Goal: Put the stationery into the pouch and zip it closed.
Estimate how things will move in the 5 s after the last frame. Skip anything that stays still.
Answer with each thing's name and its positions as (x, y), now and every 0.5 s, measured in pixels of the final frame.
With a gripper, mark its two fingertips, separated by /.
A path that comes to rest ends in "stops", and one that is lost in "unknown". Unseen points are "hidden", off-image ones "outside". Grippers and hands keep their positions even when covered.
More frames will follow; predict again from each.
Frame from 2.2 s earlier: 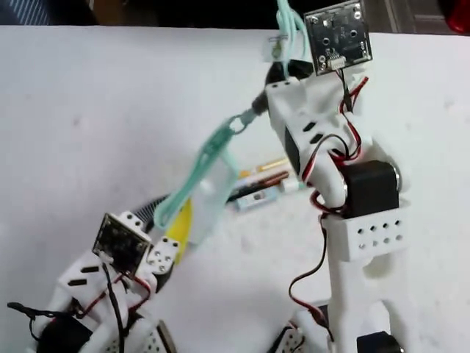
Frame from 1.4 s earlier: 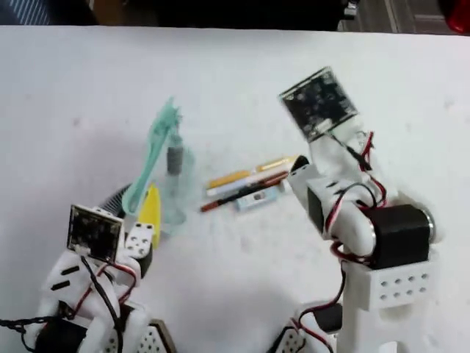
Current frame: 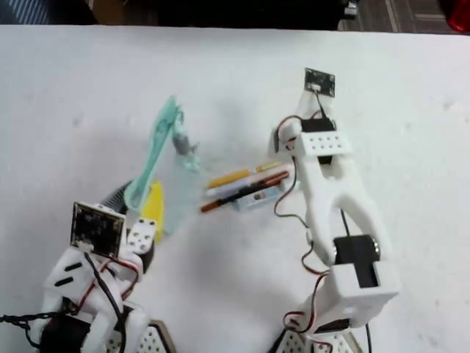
translucent teal zip pouch: (166, 168) (214, 162) (220, 165) (222, 170) (221, 184) (220, 188) (219, 191) (213, 181) (175, 152) (171, 149) (173, 147)
left gripper: (140, 179)/(157, 179) (152, 174)/(192, 187) (164, 174)/(186, 181) (167, 179)/(187, 190) (169, 185)/(199, 207) (178, 184)/(206, 212) (187, 183)/(213, 217) (185, 178)/(206, 199) (144, 166)/(164, 164) (138, 167)/(160, 163) (141, 165)/(167, 161)
right gripper: (283, 151)/(305, 149) (283, 153)/(303, 154) (279, 149)/(298, 152) (276, 146)/(296, 149) (266, 144)/(287, 146) (255, 149)/(277, 149) (243, 154)/(266, 152) (265, 142)/(289, 143) (292, 130)/(316, 136) (279, 142)/(301, 145) (275, 146)/(295, 152)

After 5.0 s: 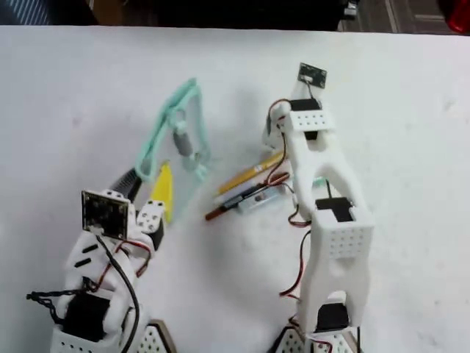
yellow pen: (253, 171) (250, 173) (253, 174) (253, 174) (261, 141) (250, 121) (227, 109) hidden hidden hidden hidden
left gripper: (141, 165)/(167, 161) (143, 164)/(175, 163) stops
right gripper: (275, 146)/(295, 152) (272, 149)/(292, 154) (274, 150)/(283, 156) (274, 150)/(283, 156) (278, 113)/(288, 118) (266, 86)/(279, 88) (242, 65)/(261, 64) (213, 69)/(239, 63) (184, 79)/(215, 69) (172, 85)/(209, 72) (234, 92)/(267, 83)

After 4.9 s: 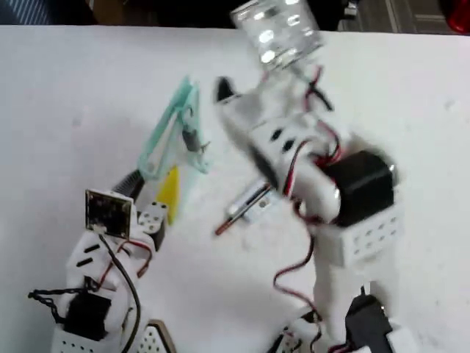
pale pastel pen: (260, 183) (260, 183) (260, 183) (260, 183) (264, 188) (268, 190) (280, 177) (288, 170) (291, 171) (305, 164) (304, 135)
red and black marker: (251, 203) (251, 203) (251, 203) (251, 203) (262, 210) (269, 213) (263, 202) (259, 196) stops
light blue eraser: (262, 205) (262, 205) (262, 205) (262, 205) (272, 213) (281, 217) (278, 216) stops
right gripper: (222, 77)/(257, 66) (283, 151)/(309, 149) (278, 160)/(300, 160) (276, 162)/(296, 165) (276, 157)/(289, 162) (276, 155)/(284, 158) (290, 146)/(298, 149) (299, 142)/(308, 145) (302, 142)/(311, 146) (319, 135)/(328, 139) (329, 98)/(340, 102)

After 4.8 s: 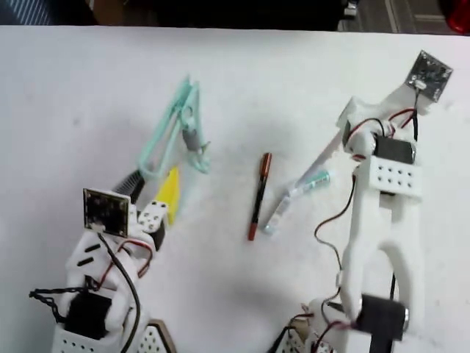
pale pastel pen: (321, 159) (280, 100) (241, 109) (201, 118) hidden hidden hidden hidden hidden hidden hidden
left gripper: (144, 167)/(177, 166) (145, 167)/(178, 166) (150, 166)/(180, 167) (154, 166)/(183, 167) (156, 166)/(185, 168) (157, 166)/(185, 168) (158, 166)/(186, 169) (158, 166)/(186, 169) (157, 166)/(185, 169) (154, 165)/(183, 168) (153, 165)/(181, 167)
right gripper: (340, 130)/(349, 135) (313, 49)/(327, 53) (260, 65)/(274, 62) (206, 81)/(222, 70) (181, 86)/(201, 70) (174, 86)/(202, 63) (167, 86)/(203, 57) (164, 85)/(203, 54) (177, 86)/(215, 59) (239, 89)/(271, 80) (273, 100)/(301, 102)

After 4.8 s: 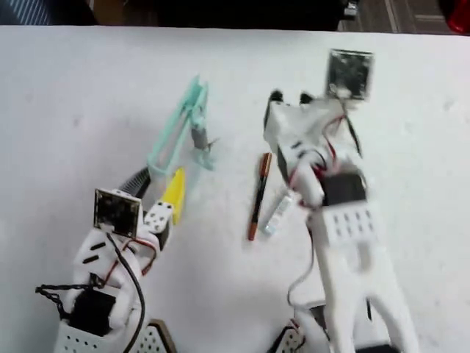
translucent teal zip pouch: (179, 143) (179, 143) (179, 143) (177, 143) (174, 141) stops
right gripper: (276, 91)/(305, 93) (269, 114)/(296, 114) (261, 137)/(287, 135) (257, 152)/(280, 149) (257, 154)/(277, 152) (256, 156)/(274, 155) (256, 158)/(271, 157) (255, 158)/(268, 157) (254, 158)/(265, 157) (258, 153)/(269, 152) (260, 150)/(270, 149)

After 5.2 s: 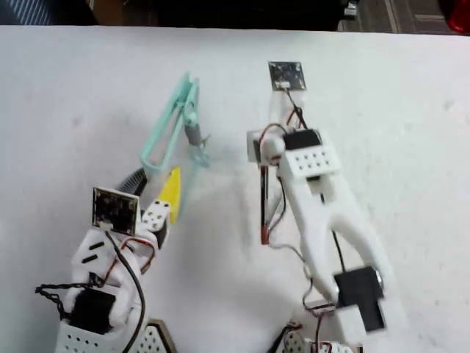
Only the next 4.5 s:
translucent teal zip pouch: (173, 140) (173, 140) (173, 140) (192, 147) (206, 152) (206, 152) (206, 152) (206, 152) (203, 150) (200, 148)
red and black marker: (264, 194) (265, 188) (270, 159) (286, 150) (272, 131) (222, 106) (208, 116) (215, 136) (211, 141) (205, 143)
left gripper: (148, 165)/(178, 166) (149, 165)/(179, 166) (149, 165)/(180, 166) (163, 169)/(195, 175) (174, 171)/(206, 182) (174, 171)/(206, 182) (174, 171)/(206, 181) (173, 171)/(206, 181) (170, 171)/(202, 179) (167, 170)/(198, 177)
right gripper: (259, 149)/(269, 148) (261, 140)/(272, 138) (269, 110)/(285, 108) (294, 118)/(316, 108) (278, 100)/(301, 87) (214, 59)/(233, 49) (200, 73)/(216, 63) (214, 102)/(229, 95) (216, 105)/(239, 96) (214, 101)/(249, 89)

